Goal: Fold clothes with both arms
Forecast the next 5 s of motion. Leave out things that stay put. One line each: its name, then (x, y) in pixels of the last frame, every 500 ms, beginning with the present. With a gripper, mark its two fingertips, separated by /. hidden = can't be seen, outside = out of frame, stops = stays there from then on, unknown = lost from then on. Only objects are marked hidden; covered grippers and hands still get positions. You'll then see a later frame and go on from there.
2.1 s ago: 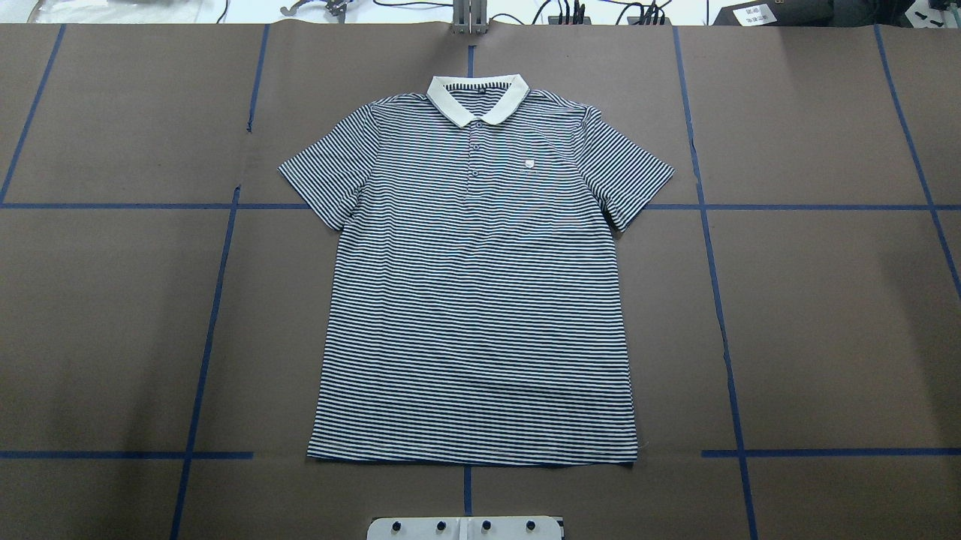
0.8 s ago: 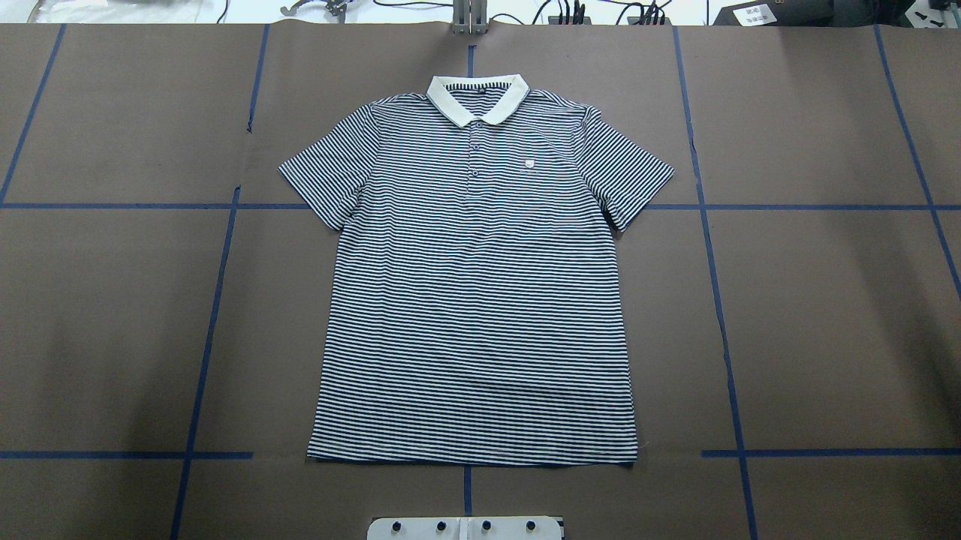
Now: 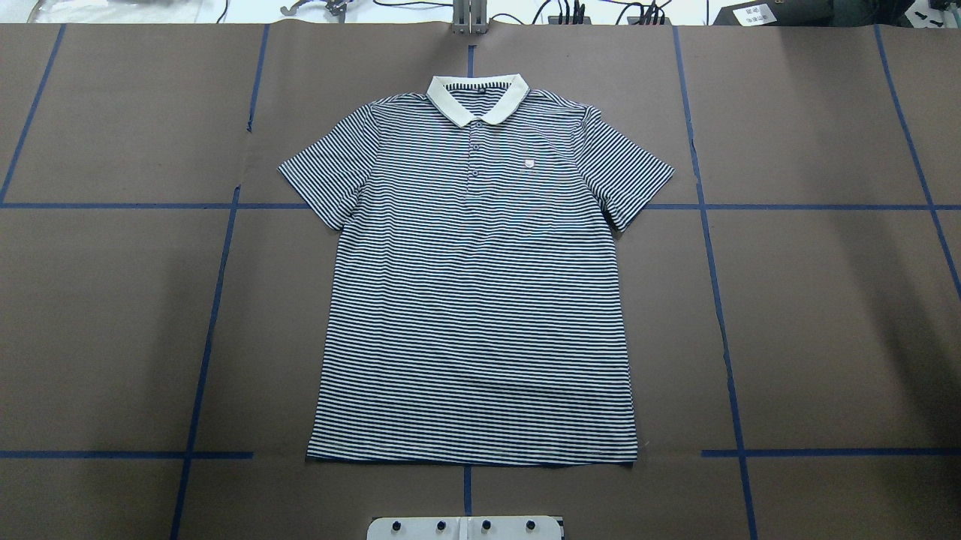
robot's left gripper: outside outside/(21, 106) (68, 99)/(102, 113) (85, 104)/(119, 118) stops
robot's right gripper: outside (840, 116)/(888, 113) (699, 119)/(739, 124) (661, 150)/(691, 152) (659, 164)/(688, 165) (653, 172)/(681, 172) (653, 174)/(679, 174) (654, 174)/(676, 174) (662, 170)/(662, 170) (634, 151)/(635, 151) (543, 148)/(544, 148)

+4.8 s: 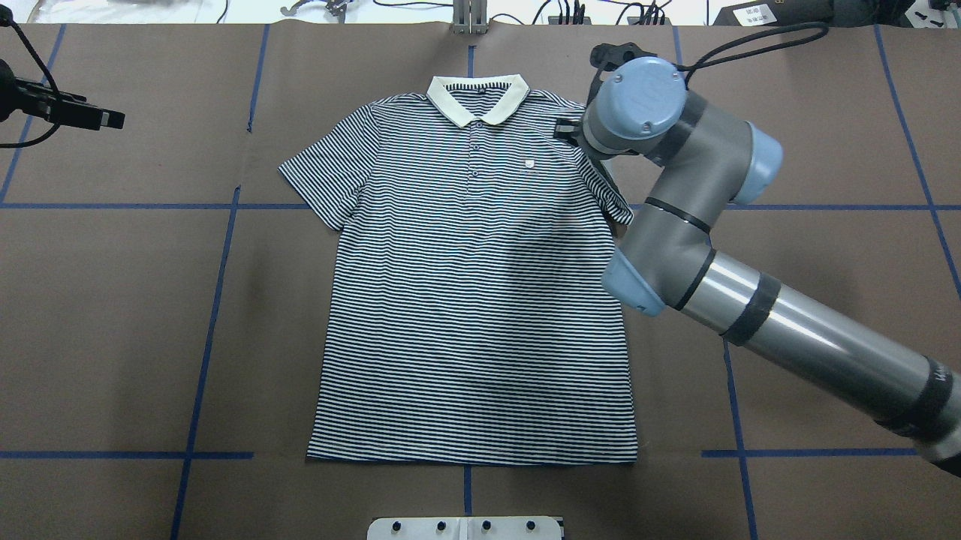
robot's left gripper: (87, 105)/(123, 121) (87, 105)/(123, 121) (84, 104)/(125, 123) (149, 118)/(191, 128) (232, 134)/(261, 134) (268, 146)/(295, 145) (274, 156)/(301, 156) (279, 164)/(305, 164) (282, 165)/(303, 166) (304, 159)/(304, 159) (362, 145)/(363, 145)
robot's right gripper: (582, 147)/(583, 147) (517, 155)/(518, 155) (492, 150)/(523, 155) (554, 108)/(610, 109) (677, 93)/(729, 90) (701, 94)/(751, 92) stops

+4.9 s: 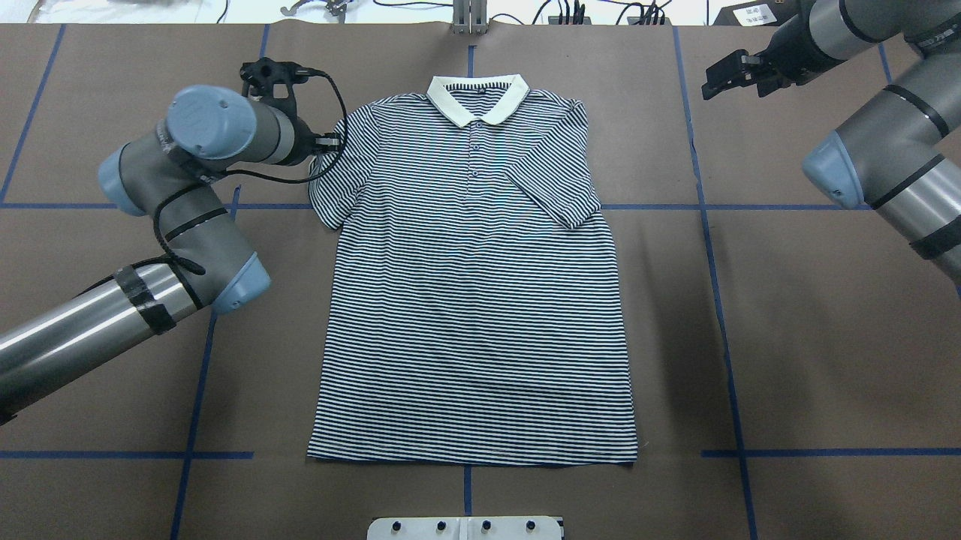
robot's left gripper: (351, 144)/(352, 144) (410, 156)/(411, 156) (414, 158)/(432, 158) (391, 167)/(444, 167) (364, 236)/(420, 238) (321, 356)/(379, 355) (309, 438)/(349, 433) (303, 446)/(342, 442) (309, 450)/(339, 447) (324, 449)/(327, 449) (333, 448)/(335, 448)
robot's right gripper: (703, 94)/(753, 92) (703, 95)/(753, 92) (700, 93)/(751, 91) (651, 144)/(704, 147) (621, 288)/(677, 298) (601, 366)/(649, 380) (596, 371)/(648, 386) (595, 369)/(647, 384) (595, 368)/(647, 383) (594, 371)/(646, 386) (599, 410)/(641, 423)

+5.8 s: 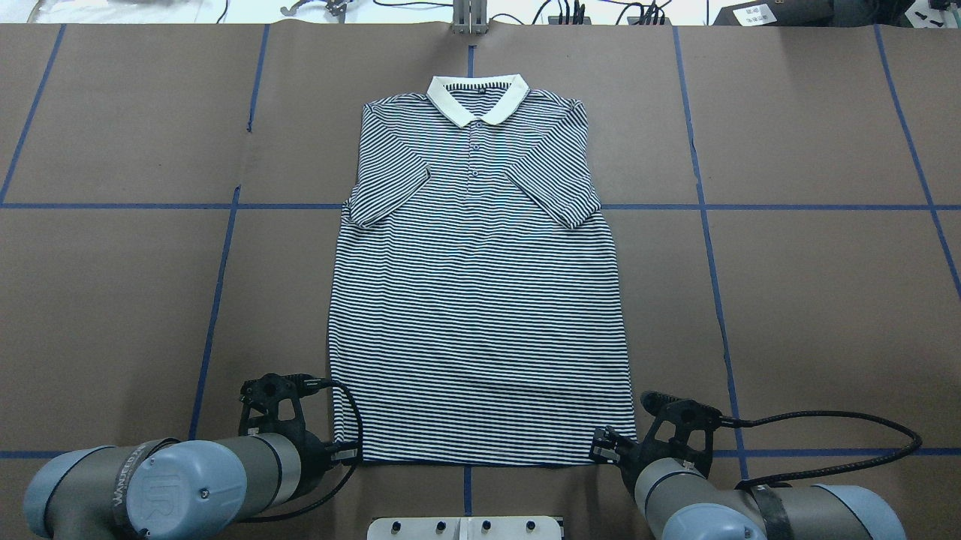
striped polo shirt: (476, 283) (476, 283) (476, 283) (477, 287) (480, 296) (480, 315) (478, 280) (477, 242) (476, 233) stops
robot's left gripper: (344, 448)/(345, 448) (344, 449)/(345, 449) (344, 449)/(345, 449) (346, 447)/(348, 447) (329, 456)/(331, 456) (289, 434)/(291, 434) (290, 290)/(291, 290) (299, 181)/(300, 181) (320, 149)/(321, 149) (329, 148)/(331, 148) (326, 158)/(341, 161)
robot's right gripper: (606, 432)/(641, 442) (608, 436)/(642, 445) (621, 441)/(629, 443) (623, 437)/(624, 437) (655, 422)/(656, 422) (706, 419)/(707, 419) (663, 286)/(664, 286) (643, 177)/(644, 177) (603, 135)/(604, 135) (601, 139)/(602, 139) (593, 139)/(619, 143)

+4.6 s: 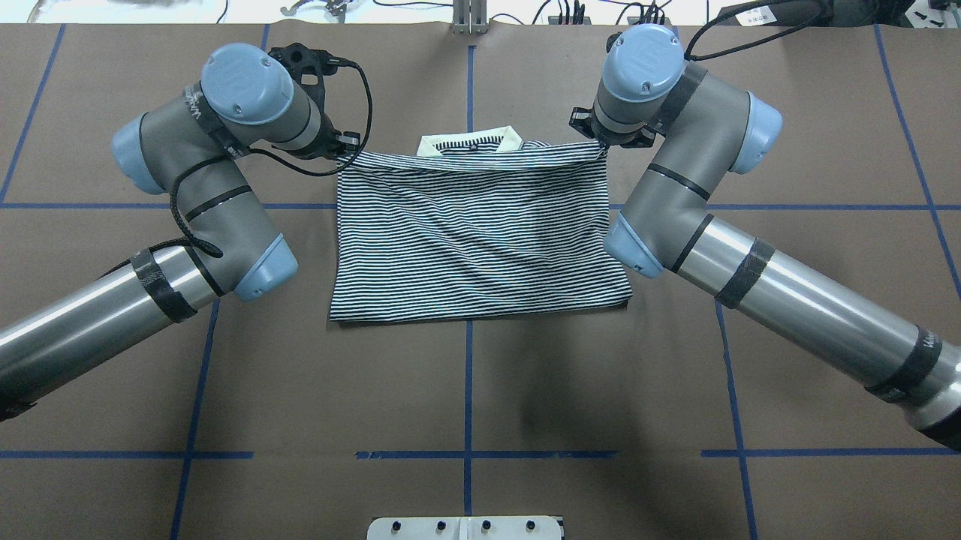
striped polo shirt: (476, 233) (479, 233) (479, 233) (479, 233) (479, 233) (479, 233) (479, 233) (445, 217) (402, 198) (371, 185) (370, 185)
robot's left gripper: (333, 153)/(334, 153) (318, 159)/(342, 163) (298, 188)/(350, 196) (307, 273)/(346, 273) (328, 308)/(348, 308) (332, 315)/(350, 315) (340, 318)/(341, 318) (298, 252)/(299, 252) (254, 137)/(255, 138) (244, 90)/(248, 91) (214, 79)/(255, 94)
robot's right gripper: (602, 143)/(603, 143) (595, 132)/(630, 135) (643, 126)/(697, 122) (659, 125)/(713, 121) (660, 124)/(715, 120) (661, 125)/(716, 120) (662, 126)/(717, 121) (661, 126)/(716, 122) (656, 127)/(711, 124) (626, 131)/(681, 134) (535, 132)/(583, 151)

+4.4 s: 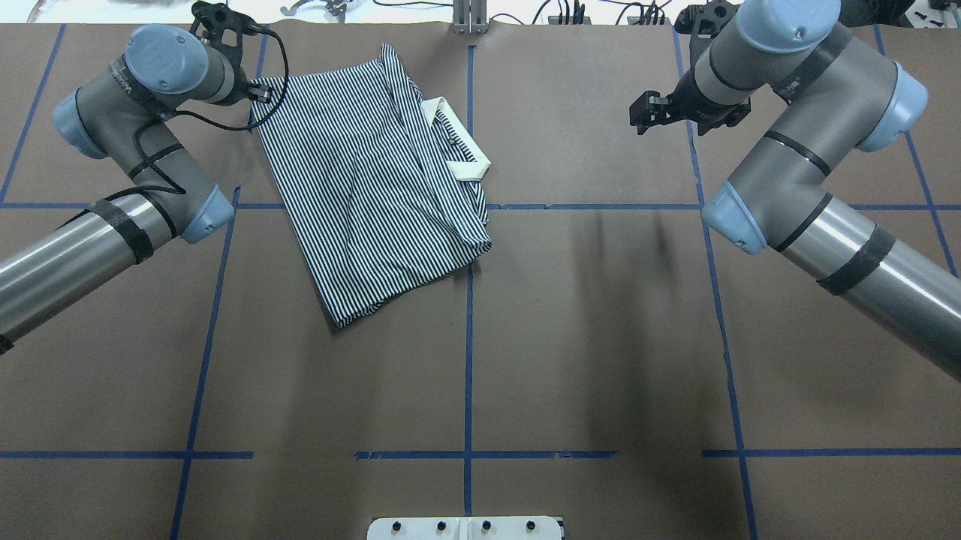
striped polo shirt: (371, 185) (370, 185) (369, 185) (369, 185) (369, 185) (368, 185) (401, 195) (444, 221) (455, 229) stops
robot's left gripper: (249, 94)/(251, 94) (221, 83)/(253, 95) (204, 76)/(254, 94) (203, 76)/(253, 95) (203, 77)/(253, 95) (204, 75)/(254, 94) (207, 74)/(257, 92) (210, 74)/(260, 93) (212, 75)/(262, 94) (214, 79)/(264, 97) (217, 81)/(266, 99)
robot's right gripper: (639, 130)/(694, 131) (562, 134)/(614, 147) (475, 130)/(509, 152) (463, 143)/(491, 162) (467, 152)/(490, 167) (472, 155)/(473, 156) (502, 175)/(504, 176) (551, 238)/(553, 239) (560, 256)/(572, 260) (525, 256)/(579, 264) (490, 303)/(546, 297)

